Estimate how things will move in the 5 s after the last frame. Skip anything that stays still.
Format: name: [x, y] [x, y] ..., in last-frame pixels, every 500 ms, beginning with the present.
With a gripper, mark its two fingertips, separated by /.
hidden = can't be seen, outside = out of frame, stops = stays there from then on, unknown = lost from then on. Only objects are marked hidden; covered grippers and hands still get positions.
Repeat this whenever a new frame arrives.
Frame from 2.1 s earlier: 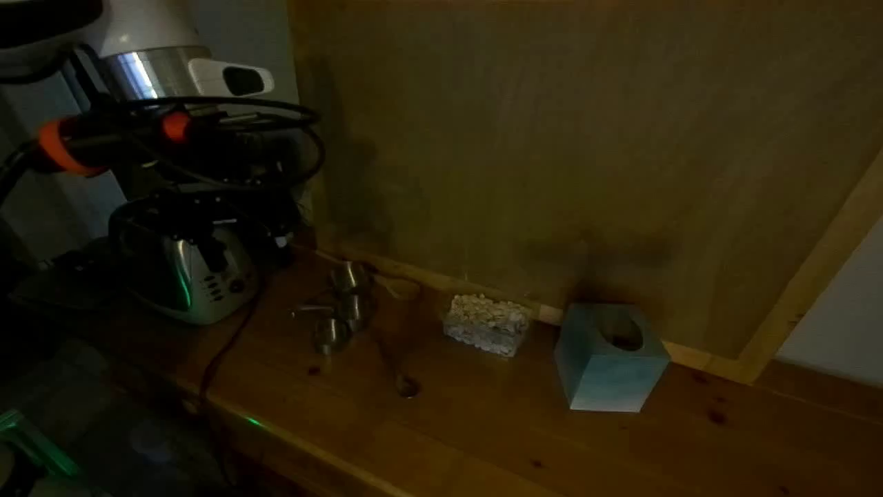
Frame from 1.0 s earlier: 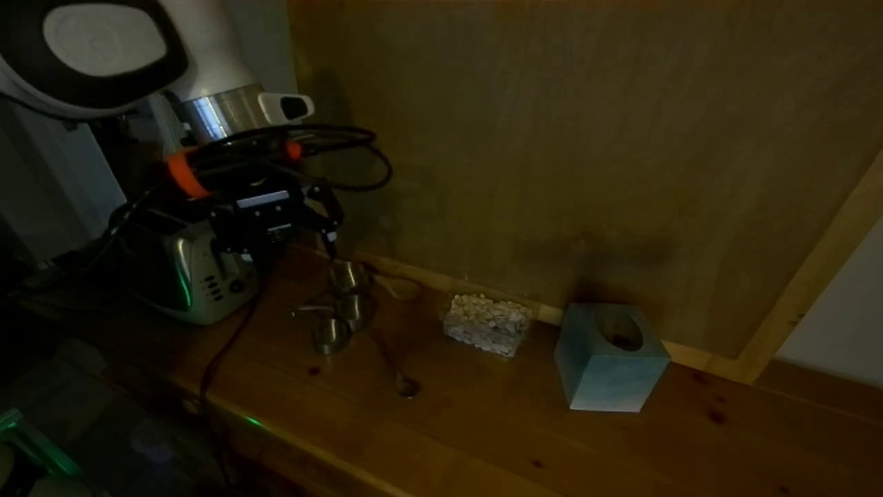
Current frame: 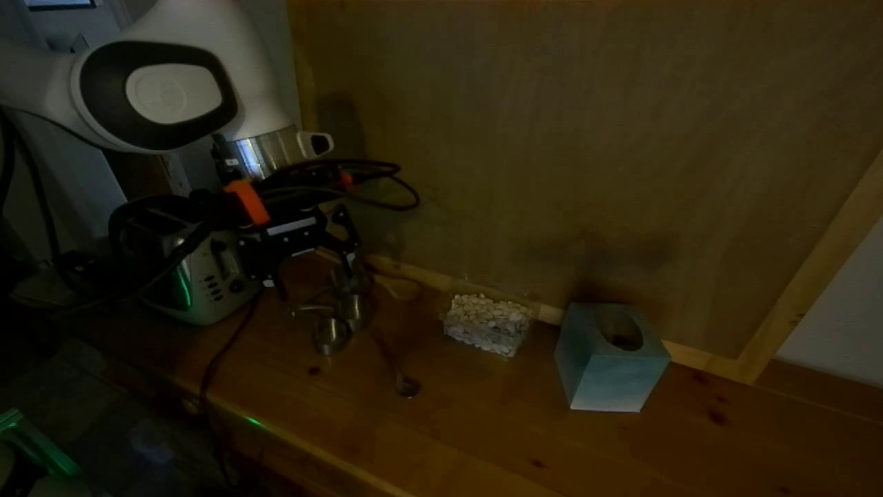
metal spoon: [395, 366] [395, 366] [395, 366] [395, 366] [395, 366] [395, 366] [395, 366] [396, 366] [402, 363] [411, 334] [408, 326]
gripper: [349, 275]/[290, 295] [350, 274]/[292, 295] [362, 289]/[310, 312] [376, 309]/[328, 331] [398, 325]/[352, 347] [399, 335]/[352, 355] [396, 351]/[365, 364] [394, 363]/[388, 365] [401, 361]/[398, 362] [409, 331]/[406, 333] [406, 327]/[404, 330]

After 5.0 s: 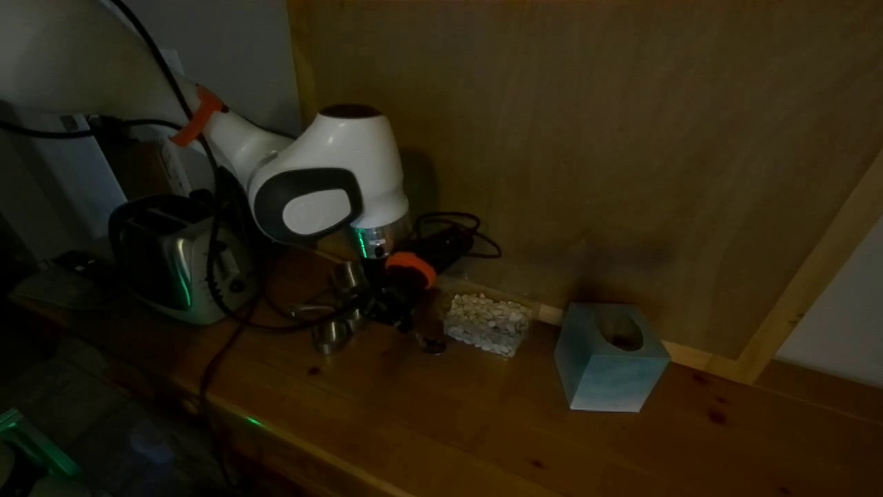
metal spoon: [408, 326] [406, 299] [405, 283] [404, 270] [403, 257] [413, 258] [425, 260] [434, 262] [447, 273] [447, 279] [449, 283]
gripper: [406, 327]/[404, 330] [403, 302]/[401, 304] [406, 281]/[404, 284] [401, 258]/[399, 261] [399, 259]/[398, 262] [405, 258]/[403, 261] [420, 259]/[418, 262] [434, 265]/[432, 267] [444, 277]/[442, 280] [441, 283]/[439, 285] [443, 285]/[441, 288]

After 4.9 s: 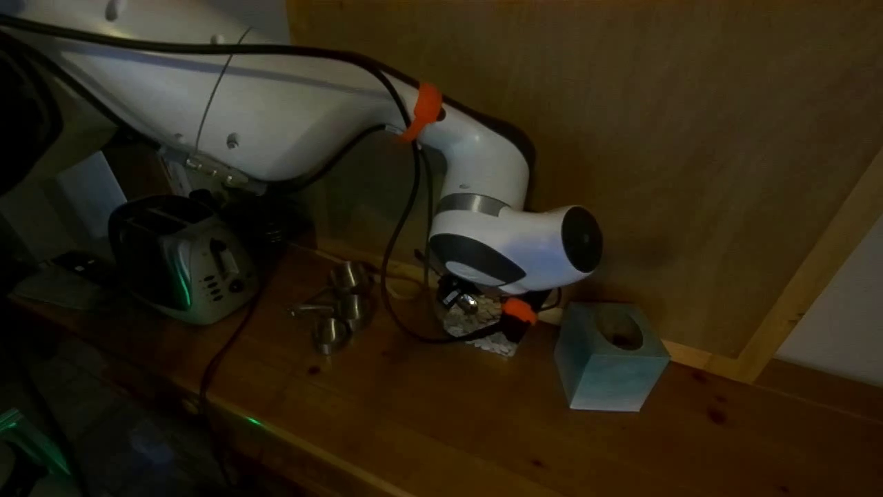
metal spoon: [448, 283] [456, 286] [464, 293] [471, 300] [470, 301] [461, 294] [459, 290] [450, 285] [440, 291] [416, 294] [393, 297]
gripper: [442, 285]/[440, 288] [450, 288]/[449, 290] [455, 295]/[453, 298] [463, 304]/[461, 306] [466, 304]/[464, 307] [459, 297]/[457, 300] [461, 292]/[459, 295] [460, 287]/[457, 289] [445, 299]/[442, 301] [409, 307]/[406, 310] [380, 303]/[378, 306]

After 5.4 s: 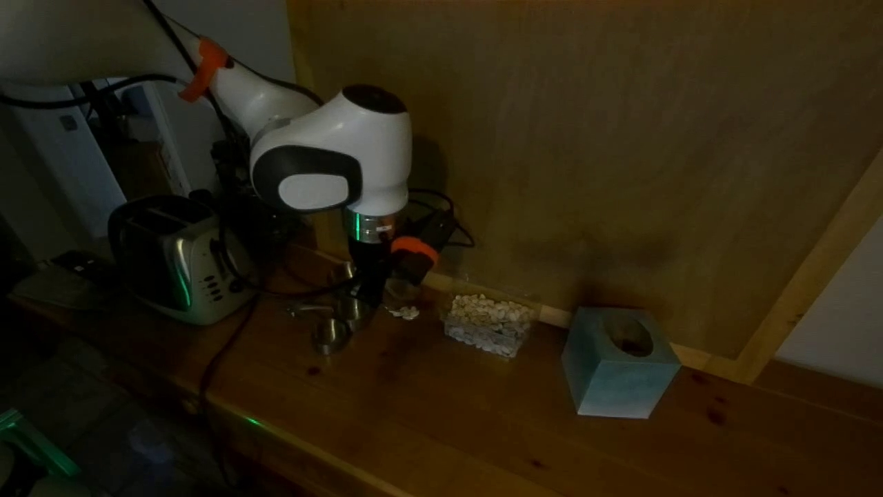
metal spoon: [374, 300] [342, 303] [323, 296] [303, 294] [292, 292] [284, 289] [287, 289] [292, 297] [292, 297] [289, 291] [288, 285]
gripper: [375, 303]/[373, 305] [343, 309]/[341, 311] [328, 301]/[326, 303] [307, 299]/[305, 302] [287, 298]/[285, 301] [285, 290]/[283, 292] [287, 290]/[285, 293] [291, 298]/[289, 300] [287, 298]/[285, 301] [287, 296]/[285, 299] [289, 290]/[287, 293]

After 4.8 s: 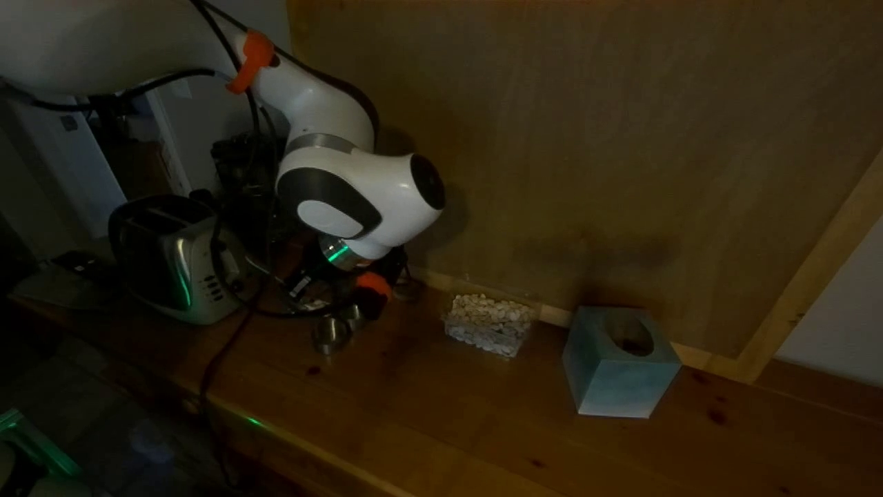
metal spoon: [287, 284] [289, 287] [291, 290] [294, 289] [300, 281] [306, 273] [308, 267] [305, 263] [303, 260] [306, 259] [311, 261]
gripper: [287, 289]/[285, 292] [292, 294]/[290, 296] [293, 298]/[291, 301] [292, 291]/[290, 294] [302, 279]/[300, 281] [308, 272]/[306, 275] [306, 275]/[305, 277] [310, 281]/[308, 283] [299, 268]/[298, 270] [302, 259]/[302, 261] [308, 261]/[307, 263]

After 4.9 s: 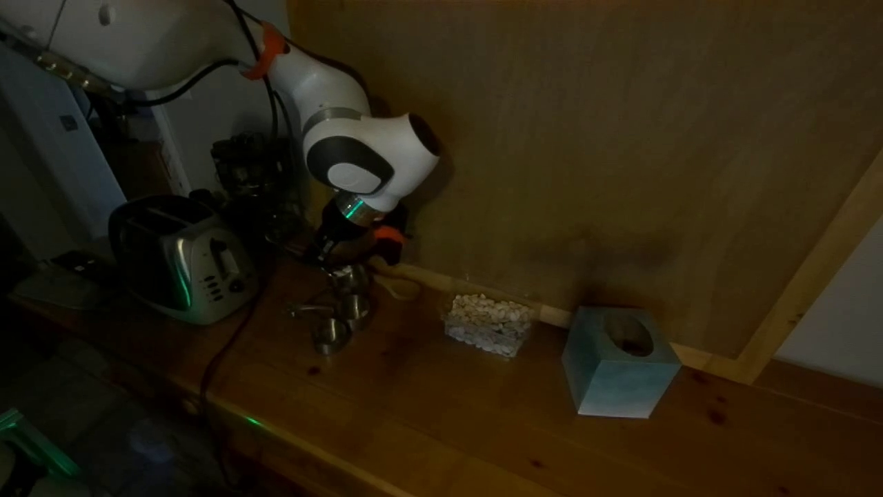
metal spoon: [310, 261] [316, 264] [326, 273] [325, 272] [313, 260] [309, 256] [310, 257] [314, 259] stops
gripper: [307, 261]/[306, 263] [309, 261]/[308, 264] [325, 275]/[324, 277] [322, 276]/[321, 279] [303, 259]/[302, 261] [303, 256]/[301, 259] [308, 259]/[306, 261] [308, 259]/[307, 261] [320, 268]/[319, 270] [317, 266]/[316, 269] [314, 263]/[313, 266]

